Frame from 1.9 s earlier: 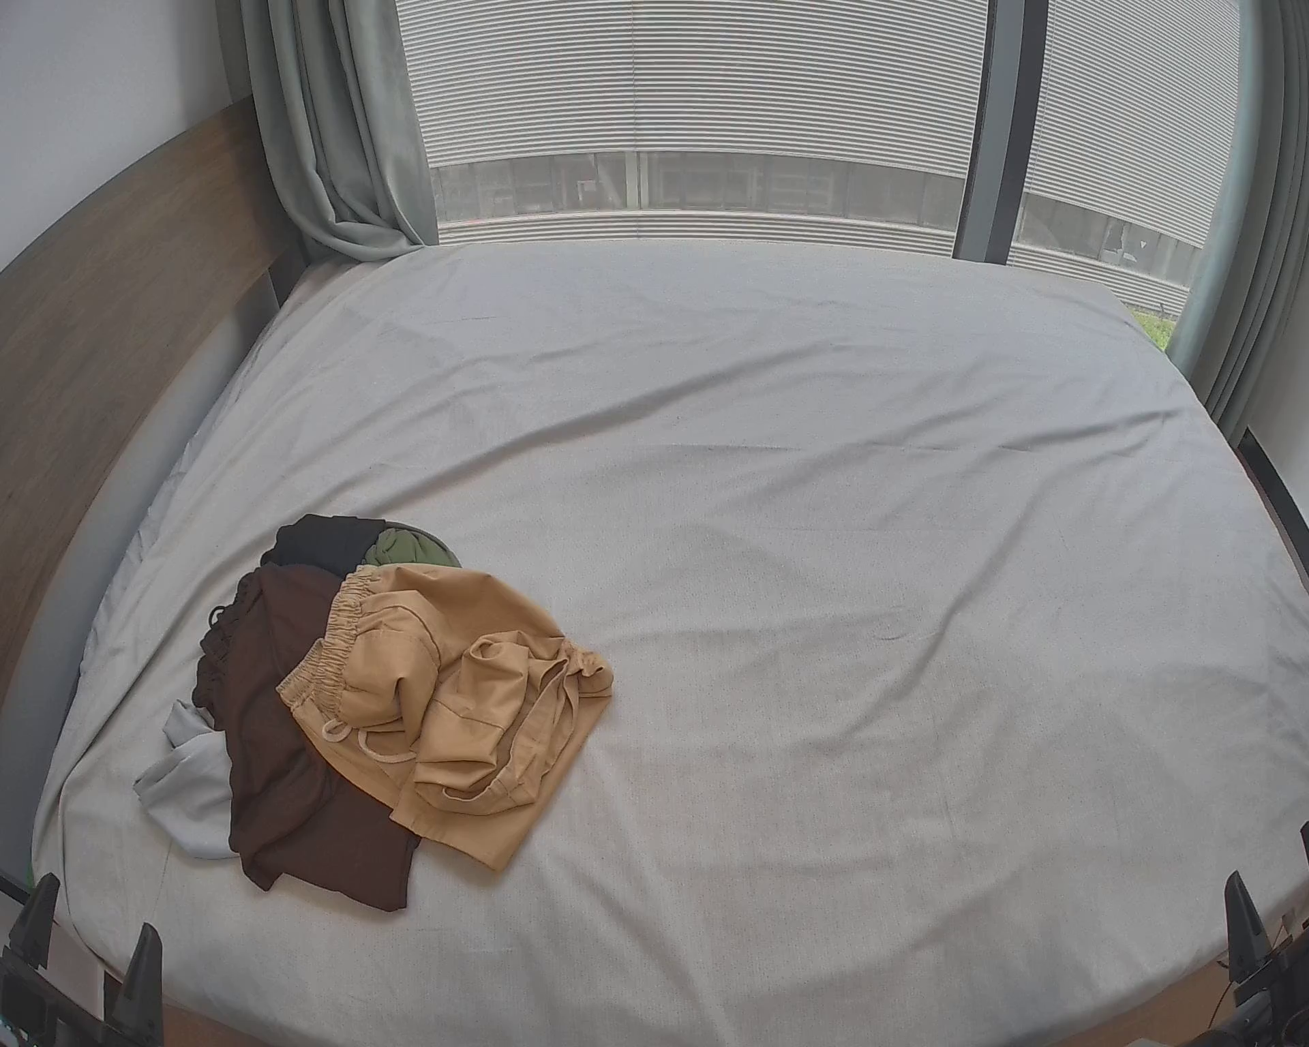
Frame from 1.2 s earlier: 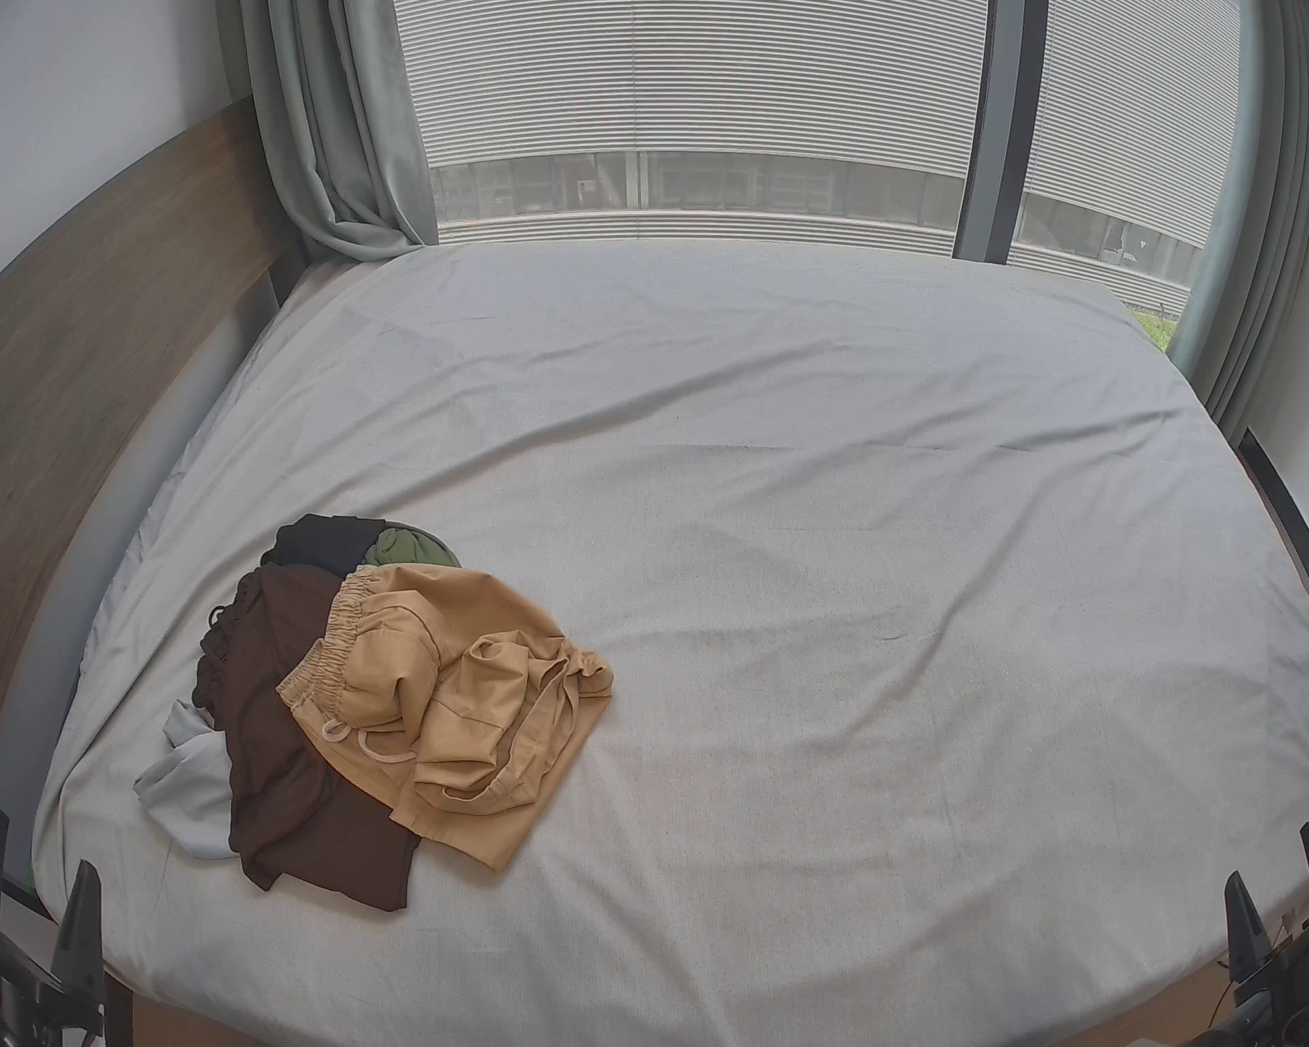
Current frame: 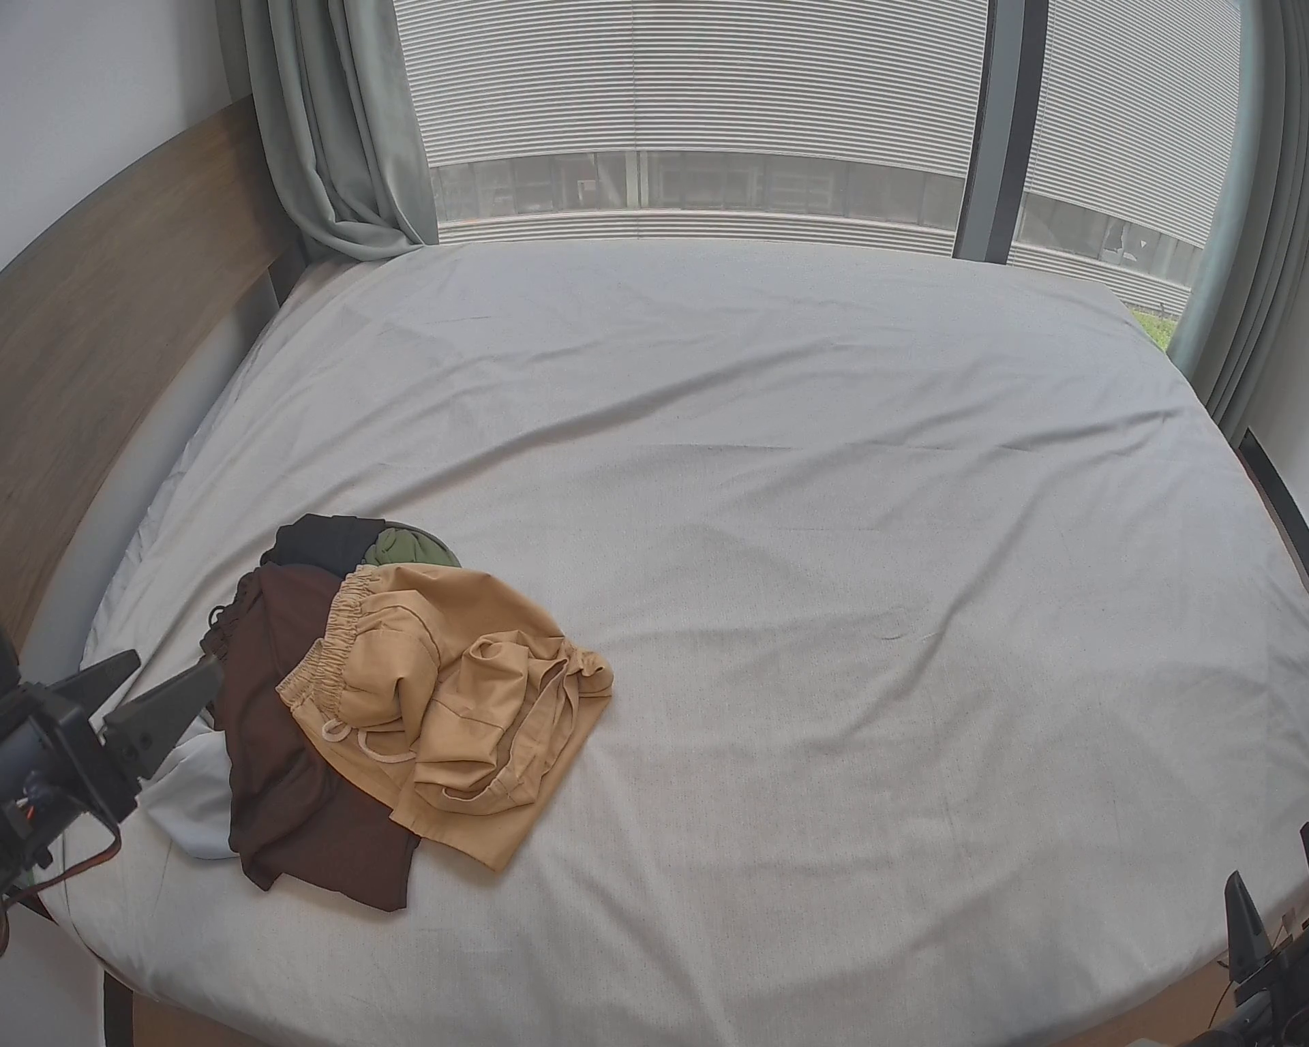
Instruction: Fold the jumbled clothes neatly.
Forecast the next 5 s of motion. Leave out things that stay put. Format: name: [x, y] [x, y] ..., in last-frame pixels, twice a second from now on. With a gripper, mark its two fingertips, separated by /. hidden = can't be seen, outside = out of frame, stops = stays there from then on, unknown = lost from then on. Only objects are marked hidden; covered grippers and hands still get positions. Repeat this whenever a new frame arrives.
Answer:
robot's left gripper: [133, 653]/[208, 664] [231, 594]/[309, 596] [284, 598]/[353, 586] [288, 602]/[349, 578] [295, 607]/[349, 577] [314, 630]/[366, 602] [339, 640]/[392, 612] [361, 632]/[413, 606] [368, 625]/[418, 595] [392, 620]/[395, 618] [413, 595]/[415, 592]

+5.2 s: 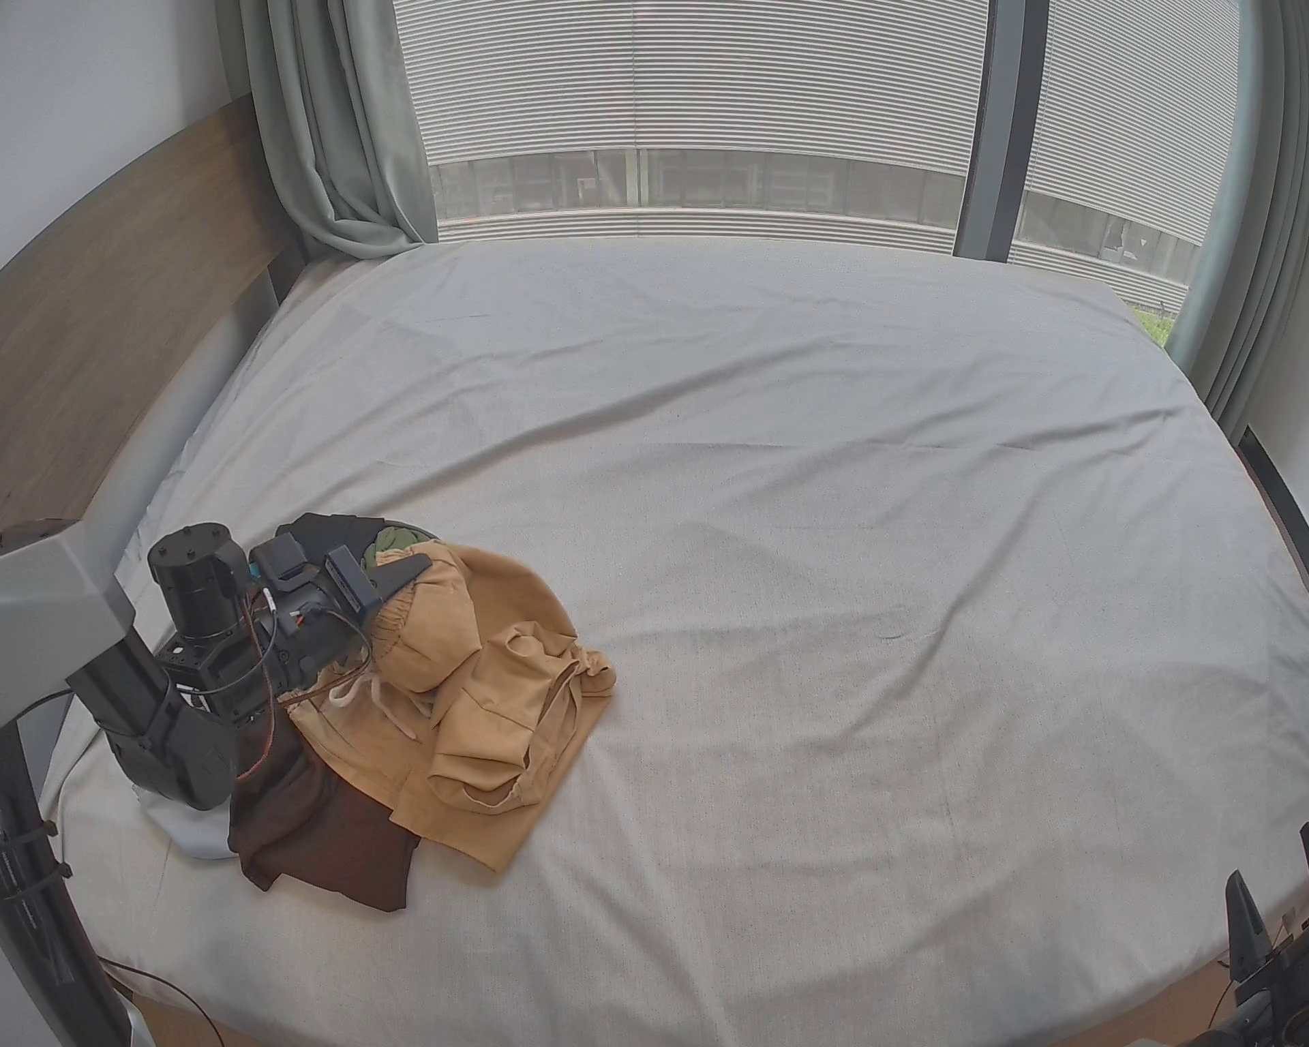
tan drawstring shorts: [458, 697] [465, 685] [498, 674] [537, 663] [579, 652] [630, 642] [697, 634] [749, 642] [804, 648] [799, 642] [762, 656]
robot's left gripper: [424, 563]/[426, 559] [443, 509]/[445, 506] [488, 505]/[490, 502] [529, 467]/[531, 463] [582, 418]/[582, 413] [624, 372]/[624, 365] [718, 339]/[719, 331] [855, 369]/[857, 361] [949, 374]/[951, 367] [860, 350]/[861, 342] [682, 446]/[683, 439]

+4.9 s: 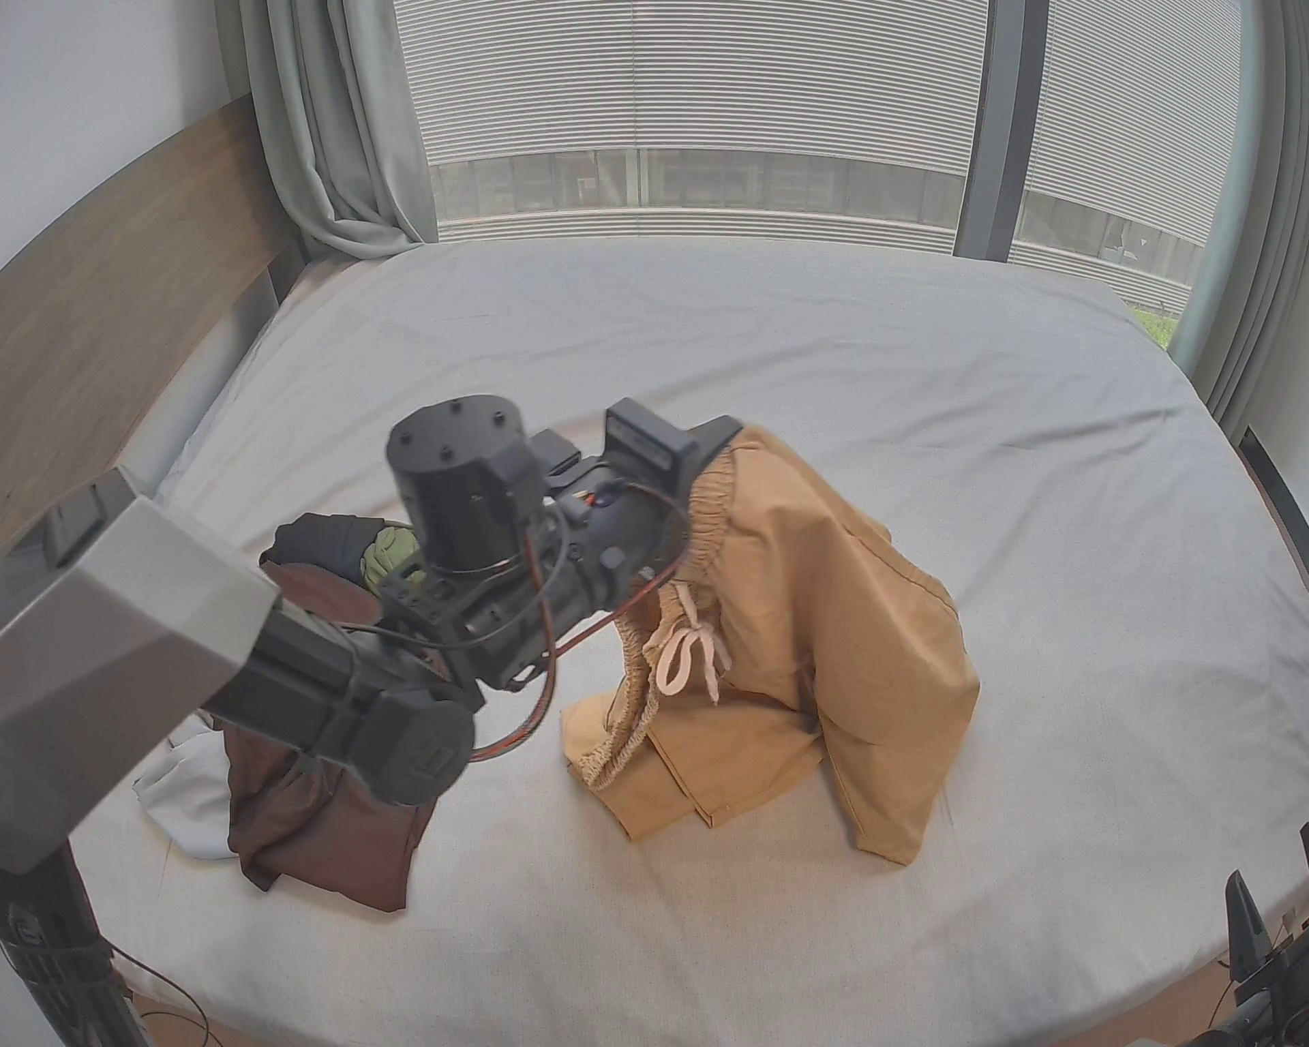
tan drawstring shorts: [777, 650] [719, 676] [697, 700] [685, 722] [678, 722] stops
robot's left gripper: [731, 429]/[733, 423] [541, 499]/[543, 495] [461, 623]/[464, 622] [454, 666]/[457, 666] [442, 665]/[445, 666] [434, 661]/[438, 662] [437, 661]/[440, 661] [435, 657]/[439, 658] [428, 652]/[432, 653] [432, 666]/[436, 667] [431, 667]/[435, 668]
robot's right gripper: [1239, 867]/[1307, 823] [1239, 867]/[1307, 823] [1239, 867]/[1307, 823] [1238, 868]/[1306, 823] [1238, 869]/[1308, 821] [1300, 817]/outside outside [1162, 535]/[1188, 523] [1028, 555]/[1077, 562] [956, 581]/[1006, 599] [914, 631]/[967, 649]

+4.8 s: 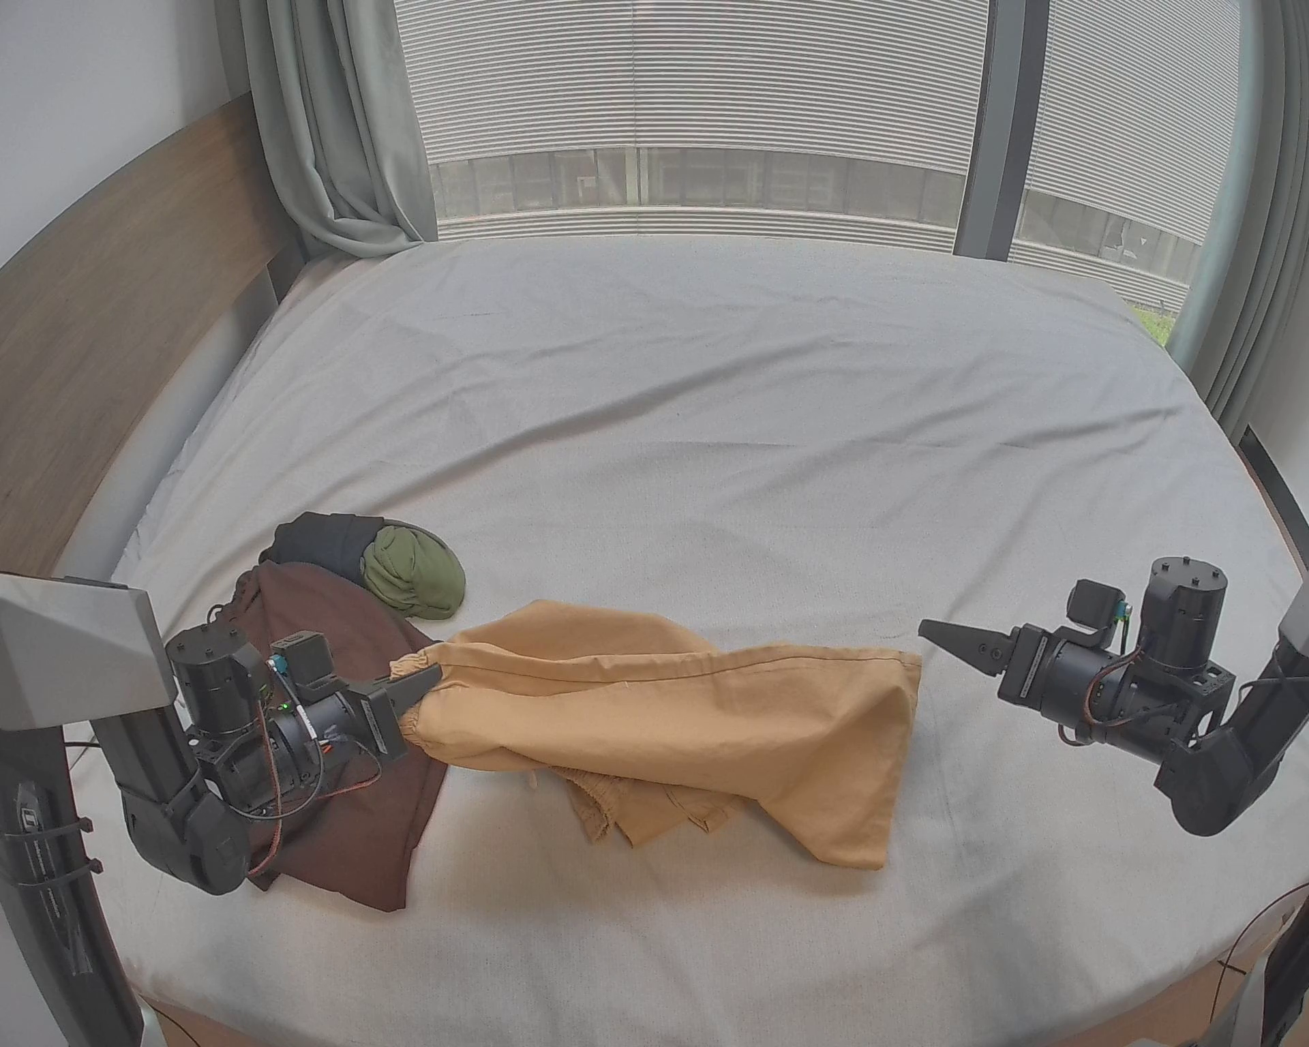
robot's right gripper: [926, 622]/[978, 641] [902, 646]/[951, 671] [881, 653]/[924, 687] [858, 658]/[896, 694] [875, 631]/[905, 667] [873, 630]/[904, 665] [866, 617]/[894, 655] [879, 642]/[881, 645] [872, 673]/[873, 674] [829, 728]/[842, 733] [846, 653]/[879, 676]

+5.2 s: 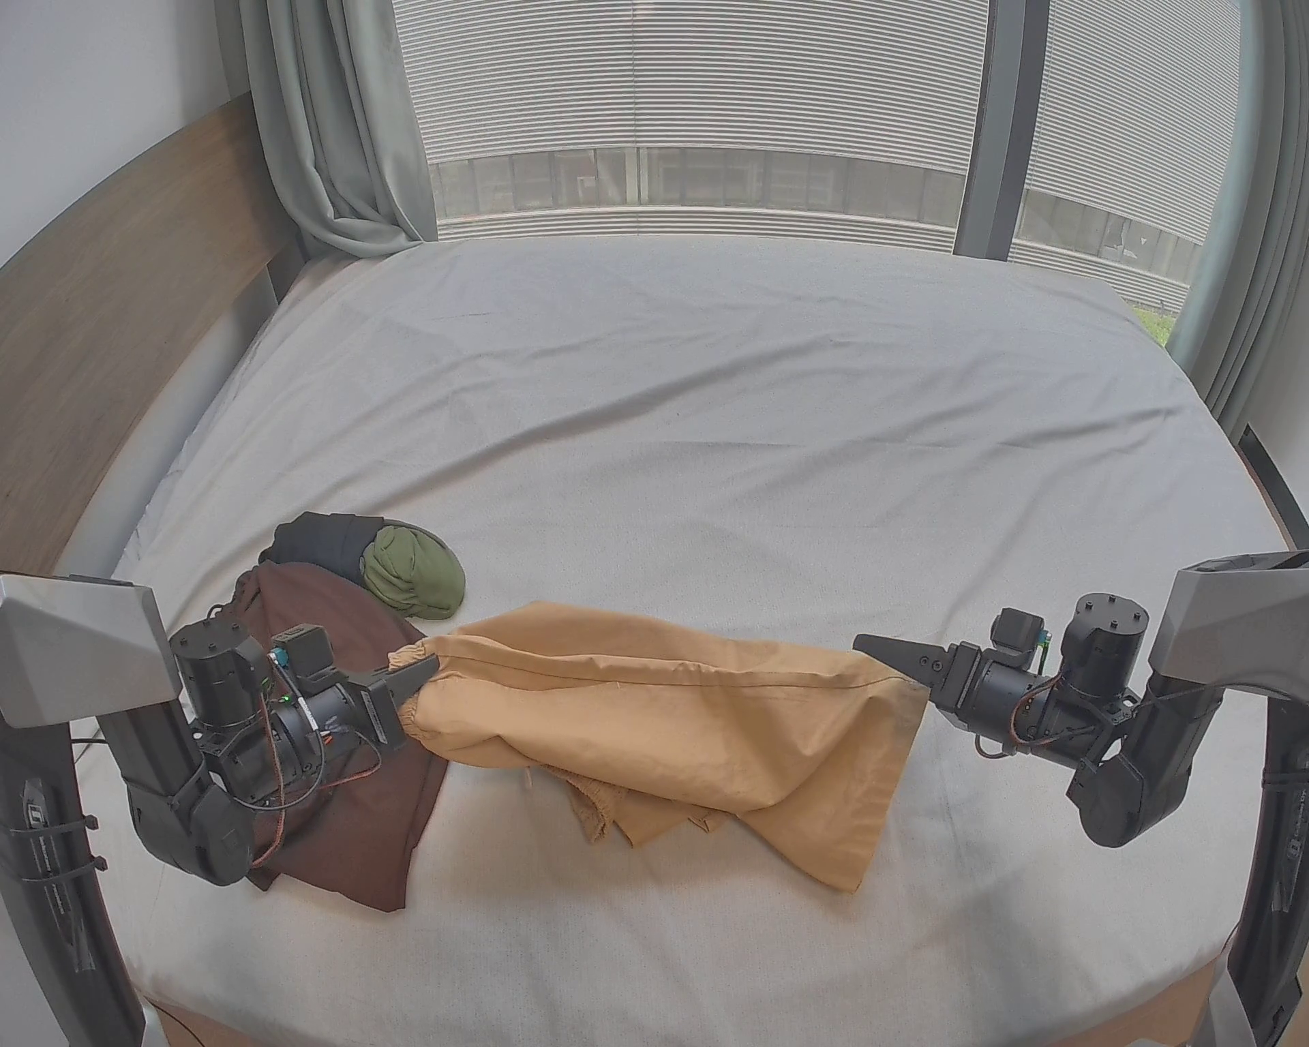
tan drawstring shorts: [669, 728] [669, 728] [671, 726] [677, 685] [687, 657] [697, 633] [702, 628] [704, 620] [703, 621] [697, 614] [690, 599]
robot's left gripper: [429, 658]/[433, 659] [430, 658]/[434, 659] [433, 652]/[437, 653] [429, 548]/[432, 547] [426, 504]/[429, 503] [410, 488]/[413, 488] [405, 504]/[408, 504] [394, 506]/[398, 506] [390, 506]/[394, 506] [402, 495]/[405, 494] [428, 480]/[432, 480]
robot's right gripper: [860, 638]/[891, 665] [850, 648]/[879, 672] [868, 661]/[870, 663] [887, 632]/[889, 633] [935, 576]/[936, 576] [964, 533]/[965, 534] [989, 493]/[990, 494] [1004, 481]/[1005, 482] [1000, 489]/[1001, 490] [970, 457]/[971, 459] [946, 449]/[947, 450]

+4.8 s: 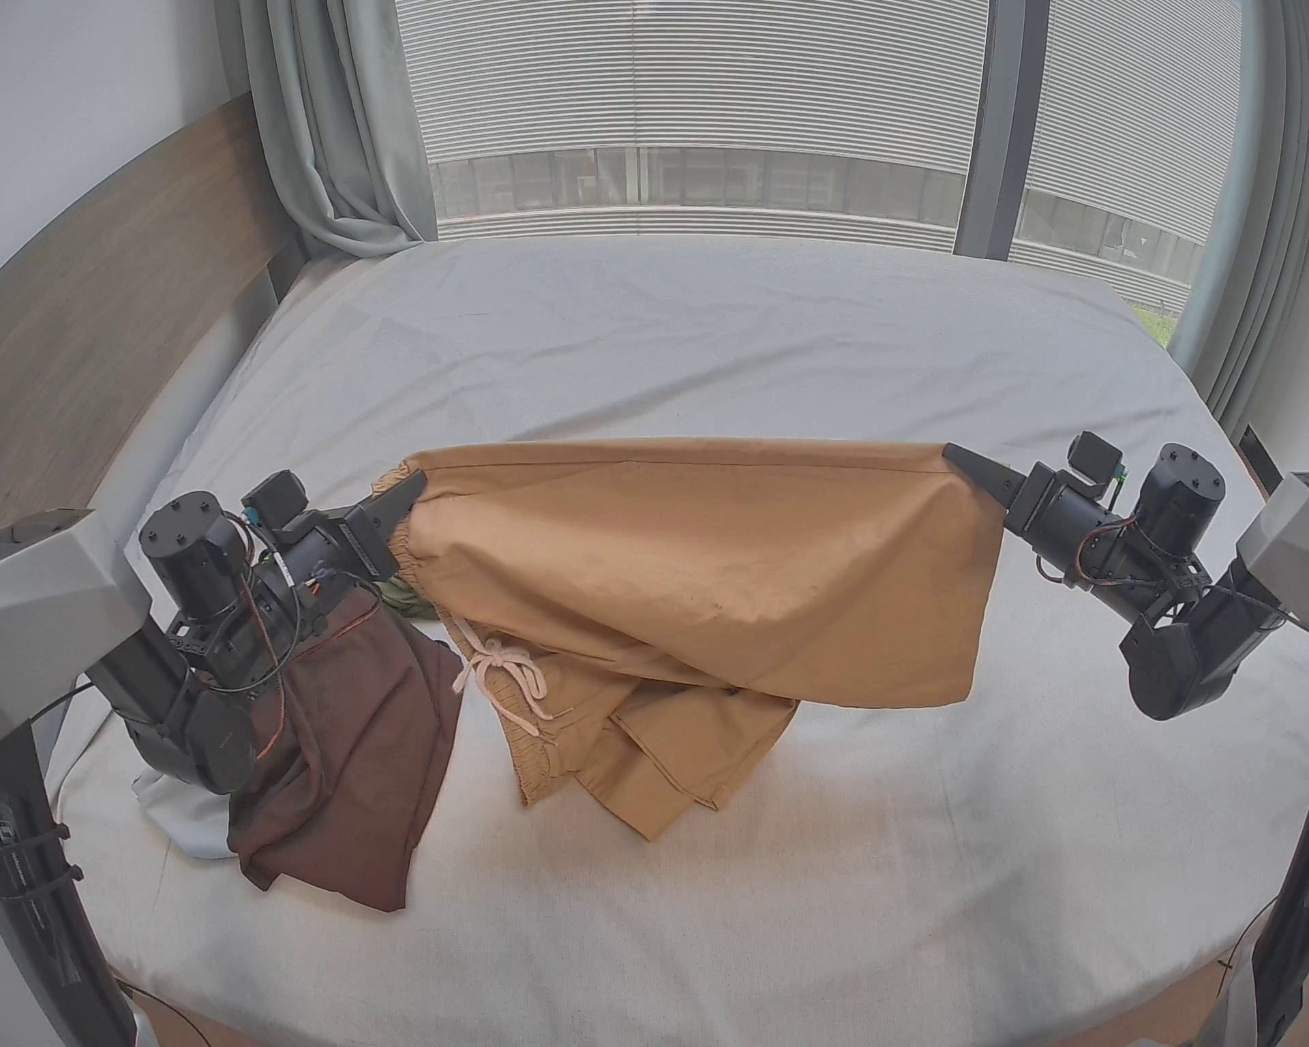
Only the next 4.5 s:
tan drawstring shorts: [689, 599] [691, 600] [692, 601] [691, 604] [680, 620] [669, 637] [663, 647] stops
robot's left gripper: [413, 476]/[416, 475] [455, 474]/[458, 473] [474, 464]/[478, 463] [484, 466]/[487, 465] [478, 471]/[492, 467] [447, 491]/[508, 463] [412, 536]/[483, 519] [407, 575]/[479, 563] [414, 606]/[484, 601] [420, 615]/[490, 610]
robot's right gripper: [952, 447]/[954, 448] [941, 452]/[942, 453] [933, 440]/[935, 441] [925, 445]/[927, 446] [911, 444]/[925, 453] [875, 472]/[920, 485] [809, 594]/[861, 596] [781, 678]/[838, 677] [742, 741]/[799, 747] [720, 766]/[777, 774]

